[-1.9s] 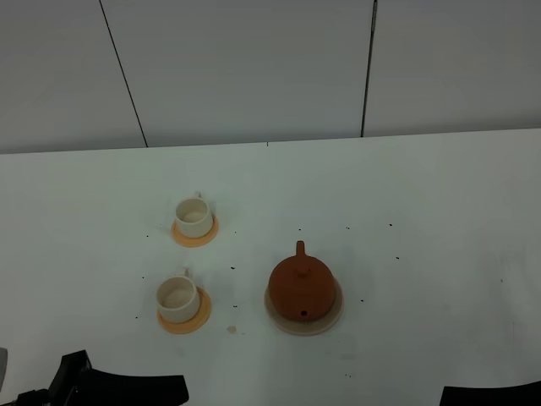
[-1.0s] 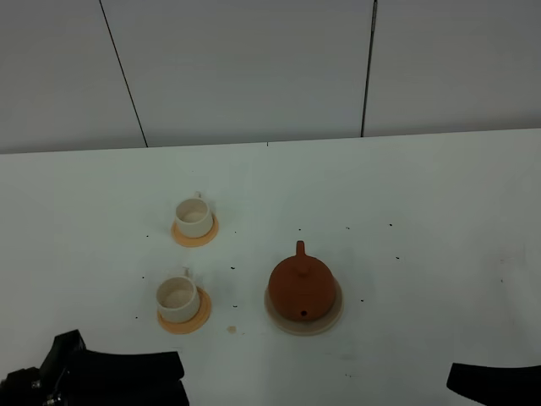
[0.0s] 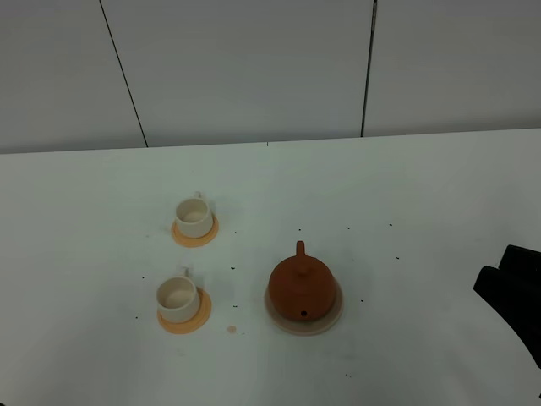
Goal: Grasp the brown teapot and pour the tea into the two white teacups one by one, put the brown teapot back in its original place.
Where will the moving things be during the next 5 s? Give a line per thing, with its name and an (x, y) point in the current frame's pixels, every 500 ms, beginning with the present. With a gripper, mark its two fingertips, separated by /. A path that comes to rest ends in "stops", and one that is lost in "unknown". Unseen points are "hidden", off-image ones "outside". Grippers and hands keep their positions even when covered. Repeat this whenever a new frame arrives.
right gripper: (503, 256)/(478, 278) (496, 235)/(472, 257) (489, 213)/(466, 236) (461, 149)/(441, 169) (432, 85)/(417, 102) (433, 83)/(417, 101) (446, 56)/(430, 68) (472, 2)/(457, 3) (445, 110)/(430, 126) (403, 142)/(390, 164) (405, 44)/(381, 58)

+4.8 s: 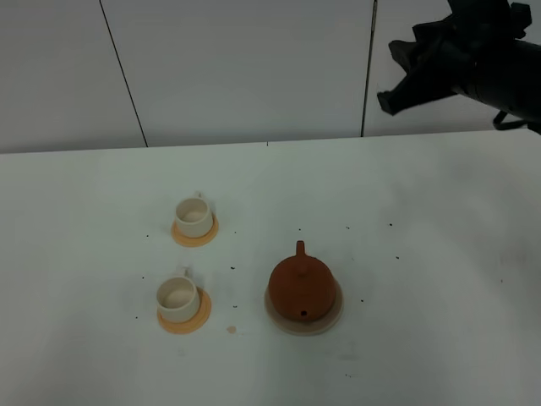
right gripper: (416, 33)/(392, 50) (382, 69)/(357, 77) (374, 114)/(356, 122) (366, 159)/(354, 166) (388, 175)/(374, 179) (411, 190)/(391, 191) (376, 218)/(355, 217) (331, 210)/(309, 210) (312, 211)/(291, 213) (299, 222)/(282, 225) (290, 232)/(276, 234)

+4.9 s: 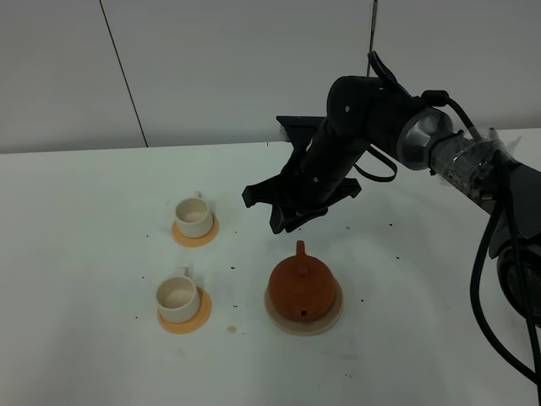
right gripper: (289, 231)/(276, 233) (292, 236)/(278, 238) (295, 241)/(281, 243) (302, 241)/(288, 243) (311, 237)/(297, 240) (320, 234)/(307, 236) (325, 232)/(311, 234) (317, 241)/(303, 242) (321, 243)/(307, 245) (325, 243)/(311, 244) (326, 243)/(313, 244)

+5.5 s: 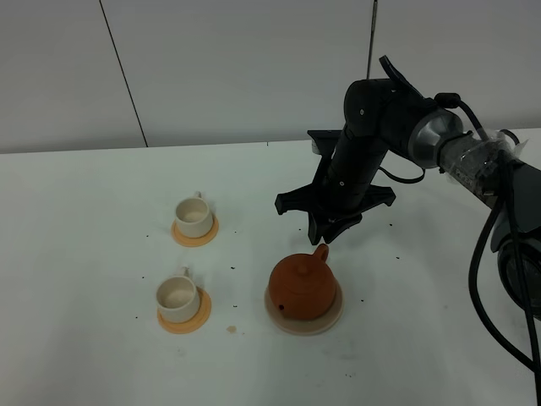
right gripper: (328, 243)/(314, 244) (334, 245)/(320, 247) (339, 247)/(326, 249) (345, 249)/(331, 251) (353, 254)/(339, 255) (357, 256)/(342, 257) (358, 258)/(344, 259) (365, 270)/(351, 272) (374, 280)/(359, 281) (378, 279)/(363, 282) (372, 256)/(356, 260)

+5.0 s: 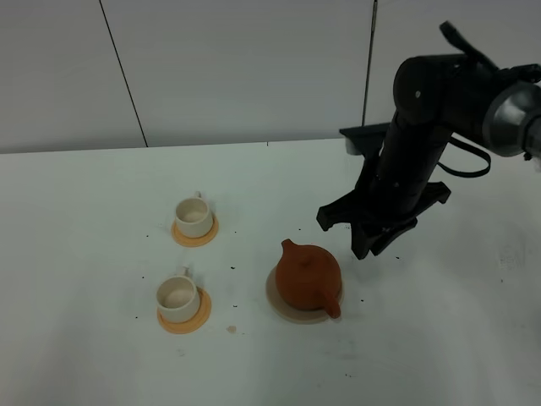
right gripper: (375, 255)/(360, 258) (335, 266)/(313, 279) (337, 273)/(315, 285) (340, 279)/(317, 292) (342, 287)/(319, 299) (345, 290)/(322, 302) (347, 293)/(324, 304) (345, 297)/(324, 308) (344, 298)/(325, 307) stops

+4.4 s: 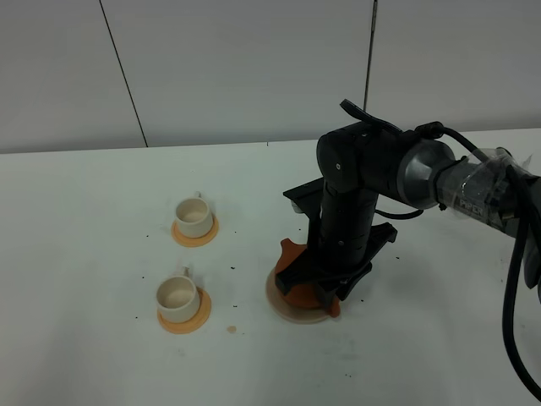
brown teapot: (308, 277) (308, 276) (308, 275) (307, 277) (296, 266) (269, 268) (262, 272) (259, 278) (254, 278) (242, 261) (234, 238)
right gripper: (342, 299)/(326, 307) (340, 300)/(328, 307) (339, 301)/(330, 306) (339, 299)/(330, 304) (333, 288)/(324, 293) (314, 285)/(308, 291) (308, 282)/(304, 288) (306, 279)/(303, 286) (300, 273)/(299, 281) (285, 259)/(284, 265) (276, 236)/(275, 243)

